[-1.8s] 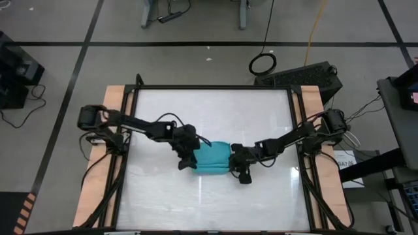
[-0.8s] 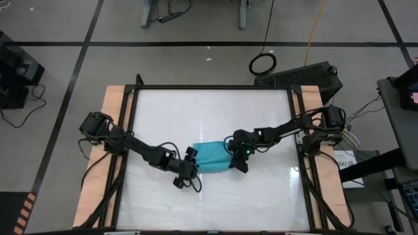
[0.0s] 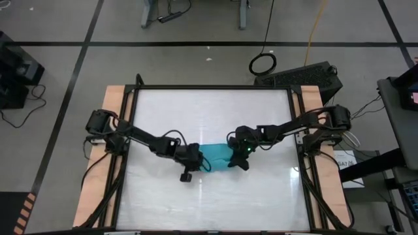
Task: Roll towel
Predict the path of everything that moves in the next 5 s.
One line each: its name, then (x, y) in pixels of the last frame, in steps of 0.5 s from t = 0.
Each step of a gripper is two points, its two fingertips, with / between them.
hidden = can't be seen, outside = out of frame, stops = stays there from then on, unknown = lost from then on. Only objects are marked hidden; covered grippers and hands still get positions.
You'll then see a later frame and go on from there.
robot's right gripper: (228, 166)/(228, 164) (234, 172)/(230, 162) (232, 171)/(229, 162) (229, 168)/(229, 162) (230, 169)/(230, 169) (230, 169)/(230, 169) (230, 167)/(230, 167) (230, 167)/(230, 167) (230, 169)/(230, 166) (233, 169)/(230, 160) (232, 174)/(229, 165)

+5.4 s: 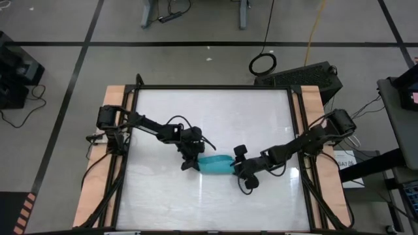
robot's left gripper: (198, 170)/(198, 171) (198, 167)/(198, 171) (200, 155)/(199, 165) (204, 159)/(201, 170) (205, 156)/(202, 167) (204, 158)/(203, 162) (200, 165)/(200, 166) (199, 164)/(199, 165) (199, 163)/(199, 164) (198, 163)/(198, 165) (198, 153)/(198, 160)
robot's right gripper: (233, 173)/(230, 165) (231, 168)/(230, 165) (231, 170)/(231, 170) (231, 168)/(231, 168) (230, 166)/(230, 166) (230, 168)/(230, 167) (230, 169)/(230, 166) (228, 176)/(225, 169) (225, 175)/(224, 170) (225, 165)/(226, 162) (228, 164)/(228, 161)

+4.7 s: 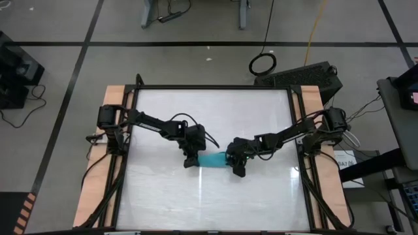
robot's left gripper: (198, 162)/(198, 166) (199, 151)/(198, 160) (197, 162)/(196, 171) (193, 159)/(193, 168) (184, 130)/(185, 141) (167, 129)/(170, 137) (170, 131)/(172, 140) (171, 138)/(172, 146) stops
robot's right gripper: (227, 164)/(228, 161) (228, 164)/(229, 161) (228, 163)/(229, 161) (228, 166)/(228, 161) (249, 148)/(247, 140) (262, 141)/(261, 135) (258, 147)/(257, 141) stops

